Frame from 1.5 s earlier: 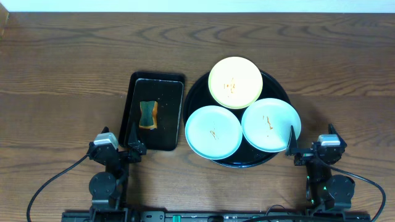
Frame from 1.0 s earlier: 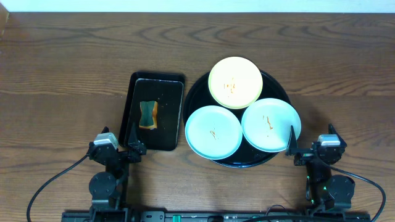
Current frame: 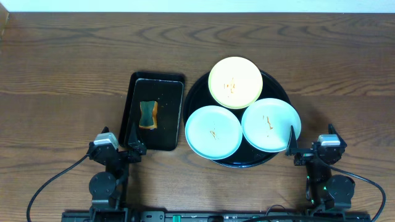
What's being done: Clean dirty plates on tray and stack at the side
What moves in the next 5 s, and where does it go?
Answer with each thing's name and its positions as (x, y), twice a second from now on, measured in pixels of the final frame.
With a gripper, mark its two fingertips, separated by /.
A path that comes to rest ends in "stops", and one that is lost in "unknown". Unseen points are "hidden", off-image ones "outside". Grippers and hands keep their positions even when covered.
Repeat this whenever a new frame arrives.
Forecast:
light blue plate: (214, 133) (214, 133) (214, 133) (214, 133) (214, 133) (214, 133) (214, 133) (214, 133) (214, 132) (212, 132) (207, 139)
robot's left gripper: (108, 128)/(135, 125) (107, 128)/(135, 125) (107, 128)/(135, 125) (108, 130)/(135, 127) (106, 119)/(135, 115) (108, 114)/(141, 109) (115, 92)/(145, 89) (127, 104)/(152, 102) (132, 107)/(150, 106) (133, 108)/(150, 108) (137, 112)/(153, 113)
robot's right gripper: (292, 127)/(327, 125) (292, 127)/(327, 125) (292, 127)/(327, 125) (292, 129)/(325, 129) (289, 121)/(322, 122) (275, 114)/(303, 113) (245, 126)/(264, 125) (230, 140)/(247, 143) (230, 147)/(239, 150) (232, 148)/(234, 149) (232, 147)/(232, 147)

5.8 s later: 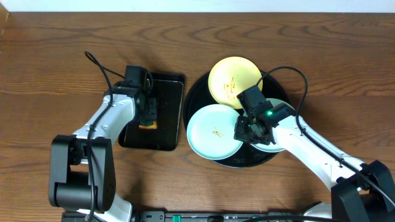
green and orange sponge: (148, 115) (149, 110) (152, 99) (154, 75) (154, 69) (164, 90) (175, 101) (194, 110) (224, 132) (216, 121) (186, 101)
light blue plate: (215, 132) (220, 132) (223, 133) (223, 133) (223, 133) (223, 134) (223, 134) (224, 134) (224, 135) (223, 132) (227, 121)
robot's left gripper: (138, 114)/(153, 114) (146, 115)/(147, 115) (151, 98)/(152, 98) (151, 70)/(152, 70) (150, 66)/(151, 66) (167, 99)/(168, 99) (171, 109)/(172, 109) (203, 105)/(204, 106) (238, 137)/(239, 137) (207, 122)/(208, 122) (181, 96)/(182, 96)
robot's right gripper: (244, 135)/(244, 135) (250, 136)/(250, 136) (251, 136)/(251, 136) (252, 136)/(252, 136) (252, 135)/(252, 135) (252, 136)/(252, 136) (252, 136)/(252, 136) (252, 137)/(252, 137) (253, 138)/(253, 138) (253, 138)/(253, 138) (252, 124)/(252, 124)

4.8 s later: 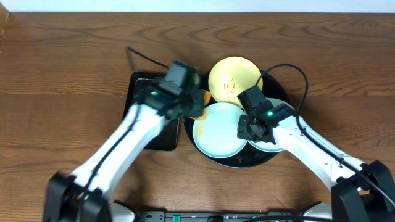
green and orange sponge: (200, 105) (157, 91) (157, 98) (159, 98) (161, 99) (162, 99) (162, 99) (161, 101) (161, 101) (161, 101) (186, 108)
light blue plate: (221, 130) (238, 104) (242, 94) (252, 89) (292, 87) (341, 104) (334, 106) stops
light blue plate: (271, 125) (271, 125) (271, 125) (271, 125) (271, 125) (271, 125) (271, 125) (271, 125) (269, 125) (262, 138) (256, 133)
robot's left gripper: (196, 104)/(197, 104) (154, 91)/(155, 91) (155, 98)/(156, 98) (155, 98)/(156, 98) (160, 98)/(161, 98) (160, 98)/(161, 98) (160, 98)/(161, 98) (159, 100)/(160, 100) (159, 100)/(160, 100) (159, 100)/(160, 100) (186, 108)/(187, 108)
robot's right gripper: (249, 131)/(249, 131) (267, 100)/(267, 100) (260, 83)/(260, 83) (267, 83)/(267, 83) (336, 85)/(336, 85) (371, 111)/(371, 111) (320, 111)/(334, 118) (292, 131)/(303, 135) (291, 135)/(295, 137) (289, 143)/(289, 143) (282, 136)/(282, 136)

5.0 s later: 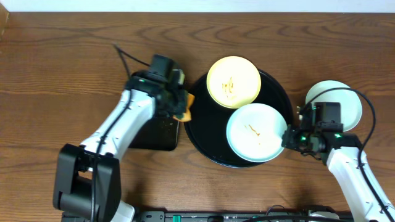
green and orange sponge: (183, 107) (227, 125) (246, 139) (241, 141) (222, 129) (234, 127) (232, 130) (214, 119) (189, 106) (164, 95) (163, 94)
light blue plate: (257, 133) (241, 140) (239, 140) (239, 139) (238, 139) (238, 140) (238, 139) (239, 138) (244, 129) (253, 109) (256, 101)
robot's left gripper: (183, 107)/(184, 107) (228, 126)/(229, 126) (247, 140)/(248, 141) (237, 136)/(238, 136) (211, 121)/(212, 121) (228, 115)/(229, 115) (232, 130)/(233, 130) (214, 121)/(215, 122) (181, 102)/(182, 102) (160, 94)/(161, 94) (161, 94)/(162, 94)
robot's right gripper: (283, 137)/(283, 137) (267, 142)/(267, 142) (266, 143)/(266, 143) (266, 143)/(266, 143) (266, 143)/(266, 143) (266, 142)/(266, 142) (266, 143)/(266, 143) (266, 143)/(266, 143) (274, 121)/(274, 121) (275, 98)/(275, 98) (273, 88)/(273, 88)

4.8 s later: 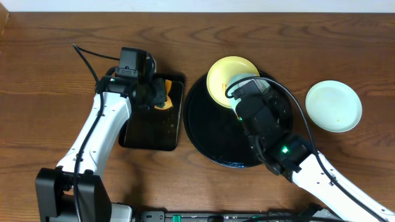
green and orange sponge: (163, 94) (163, 94) (163, 94) (163, 94) (163, 94) (163, 94) (183, 98) (211, 104) (224, 113) (228, 118) (212, 113)
light blue plate: (254, 102) (258, 99) (311, 89) (332, 103) (335, 105) stops
yellow plate: (234, 82) (234, 82) (234, 82) (234, 82) (234, 82) (234, 82) (235, 97) (236, 118) (236, 123) (235, 123) (238, 121)
robot's left gripper: (161, 94)/(162, 94) (161, 94)/(162, 94) (161, 94)/(162, 94) (161, 94)/(162, 94) (161, 94)/(162, 94) (161, 94)/(162, 94) (164, 95)/(165, 95) (208, 101)/(209, 101) (242, 127)/(243, 128) (237, 127)/(238, 127) (212, 110)/(213, 111)
robot's right gripper: (271, 89)/(271, 89) (279, 88)/(279, 88) (342, 95)/(342, 95) (358, 100)/(367, 108) (278, 87)/(296, 88) (253, 90)/(263, 91) (255, 100)/(255, 100) (262, 115)/(262, 115) (262, 120)/(262, 120) stops

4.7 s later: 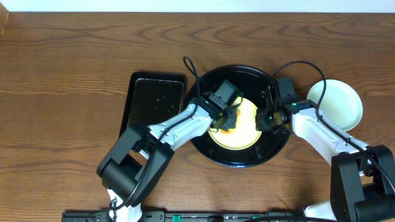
green and orange sponge: (230, 120) (201, 107) (172, 94) (164, 99) (160, 109) (159, 112) stops
yellow plate: (235, 123) (240, 120) (245, 117) (246, 116) (246, 116) (246, 116) (246, 116) (242, 116) (237, 109) (240, 97) (250, 93)
robot's left gripper: (225, 119)/(226, 119) (204, 99)/(205, 99) (168, 92)/(169, 92) (157, 99)/(158, 99) (155, 111)/(164, 112) (147, 102)/(167, 104) stops
robot's right gripper: (262, 122)/(262, 122) (262, 121)/(262, 121) (282, 94)/(282, 94) (272, 99)/(289, 95) (260, 107)/(283, 100) (265, 105)/(290, 101) (261, 114)/(279, 112) (265, 111)/(265, 111) (254, 108)/(254, 108) (271, 84)/(271, 84) (272, 81)/(272, 81)

